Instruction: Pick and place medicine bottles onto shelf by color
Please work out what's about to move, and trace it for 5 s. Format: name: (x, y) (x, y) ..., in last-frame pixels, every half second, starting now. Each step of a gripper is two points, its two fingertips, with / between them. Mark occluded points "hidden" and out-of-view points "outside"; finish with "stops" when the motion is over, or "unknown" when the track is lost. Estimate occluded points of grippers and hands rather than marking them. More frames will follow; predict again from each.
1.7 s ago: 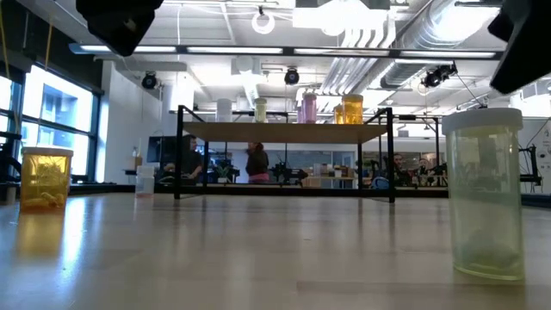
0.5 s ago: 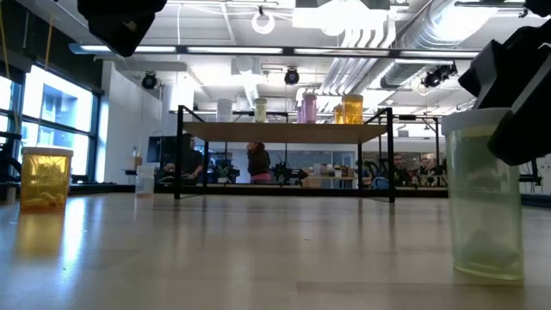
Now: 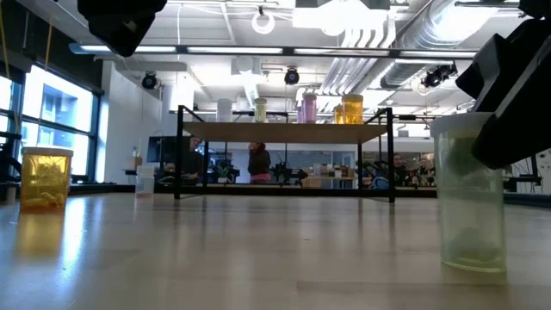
pale green medicine bottle: (469, 192) (414, 134) (359, 76) (250, 17) (212, 9) (179, 2) (179, 3) (176, 4) (194, 10) (232, 30) (254, 54)
robot's left gripper: (163, 0)/outside (169, 5)/outside (168, 10)/outside (179, 35)/outside (198, 33)/outside (210, 30)/outside (204, 19)/outside (202, 16)/outside (212, 23)/(202, 3) (245, 52)/(242, 39) (263, 74)/(263, 65)
robot's right gripper: (479, 162)/(457, 168) (460, 146)/(441, 154) (407, 70)/(393, 90) outside/(266, 4) outside outside outside outside outside outside (251, 17)/(257, 44)

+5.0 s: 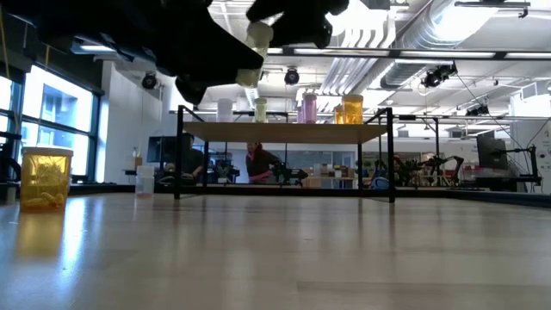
pale green medicine bottle: (254, 54) (260, 65) (267, 75) (268, 75) (266, 62) (262, 42) (267, 47) (264, 78) (262, 100) (261, 108) (261, 108)
robot's left gripper: (263, 74)/(263, 65) (271, 87)/(272, 81) (273, 92)/(275, 87) (274, 94)/(276, 86) (260, 90)/(266, 79) (235, 86)/(240, 79) (224, 107)/(229, 101) (222, 109)/(226, 104) stops
robot's right gripper: (251, 17)/(257, 44) (257, 48)/(262, 62) (259, 58)/(262, 65) (258, 60)/(262, 67) (261, 50)/(264, 57) (257, 29)/(262, 33) (262, 35)/(267, 40) (254, 84)/(258, 87) (254, 97)/(258, 99) stops

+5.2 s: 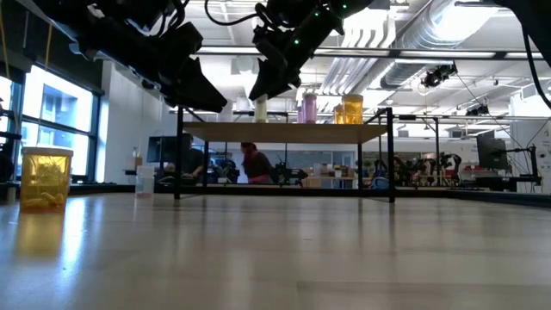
clear white-capped medicine bottle: (145, 182) (145, 182) (145, 182) (145, 182) (145, 182) (145, 182) (145, 182) (145, 182) (145, 182) (148, 144) (152, 106)
robot's left gripper: (222, 110)/(226, 105) (221, 110)/(226, 105) (219, 111)/(223, 106) (186, 112)/(193, 106) (131, 129)/(146, 128) (124, 148)/(143, 149) (132, 165)/(152, 166) (138, 171)/(156, 173) (139, 171)/(150, 173) (136, 157)/(147, 158) (138, 113)/(148, 112)
robot's right gripper: (251, 97)/(257, 101) (254, 88)/(260, 92) (267, 63)/(272, 68) (300, 69)/(300, 75) (320, 93)/(322, 99) stops

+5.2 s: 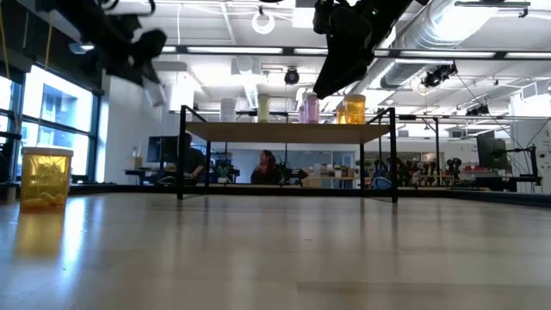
clear white-capped medicine bottle: (153, 90) (187, 53) (212, 68) (221, 98) (221, 106) stops
robot's left gripper: (146, 87)/(156, 85) (181, 43)/(188, 39) (208, 63)/(215, 59) (219, 90)/(226, 88) (218, 99)/(225, 97) (217, 99)/(226, 97) (217, 99)/(228, 96) (219, 96)/(231, 92) (215, 77)/(226, 72) (200, 82)/(209, 76) (193, 99)/(204, 96)
robot's right gripper: (316, 92)/(319, 98) (316, 92)/(319, 98) (316, 92)/(319, 98) (316, 92)/(319, 98) (316, 92)/(319, 98) (316, 92)/(319, 98) (317, 93)/(320, 99) (318, 94)/(321, 100) (310, 87)/(314, 94) (273, 45)/(279, 51) (287, 28)/(295, 33)

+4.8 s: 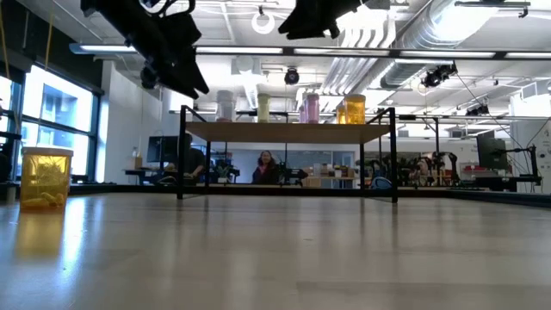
robot's left gripper: (198, 97)/(207, 92) (188, 101)/(199, 99) (184, 103)/(195, 102) stops
robot's right gripper: (280, 32)/(287, 38) (281, 33)/(289, 37) (256, 75)/(260, 77) (240, 89)/(242, 90) (239, 96)/(240, 97) (236, 104)/(237, 105) (235, 103)/(236, 103) (236, 97)/(237, 98) (232, 74)/(233, 75) (225, 89)/(226, 90) (221, 92)/(221, 92)

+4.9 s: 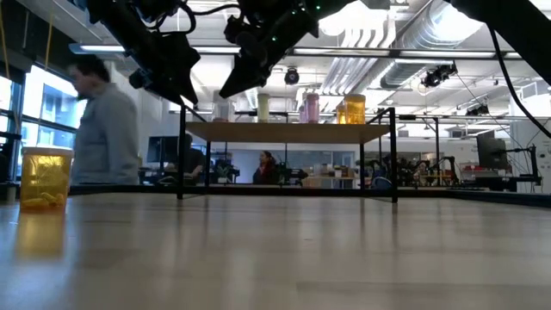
amber medicine bottle: (46, 179) (46, 179) (46, 179) (46, 179) (46, 179) (46, 179) (46, 179) (46, 179) (48, 178) (59, 172) (70, 166)
robot's left gripper: (183, 104)/(195, 103) (183, 104)/(195, 103) (185, 107)/(195, 104) (173, 96)/(181, 89) (155, 103)/(160, 92) (127, 107)/(129, 93) (99, 119)/(103, 107) (57, 143)/(68, 133) (46, 161)/(54, 156) (41, 171)/(49, 169) (63, 165)/(70, 158)
robot's right gripper: (223, 94)/(223, 94) (224, 95)/(225, 95) (229, 84)/(229, 85) (267, 85)/(266, 87) (305, 72)/(304, 74) (343, 71)/(342, 72) (376, 68)/(375, 69) (390, 72)/(389, 74) (392, 64)/(391, 67) stops

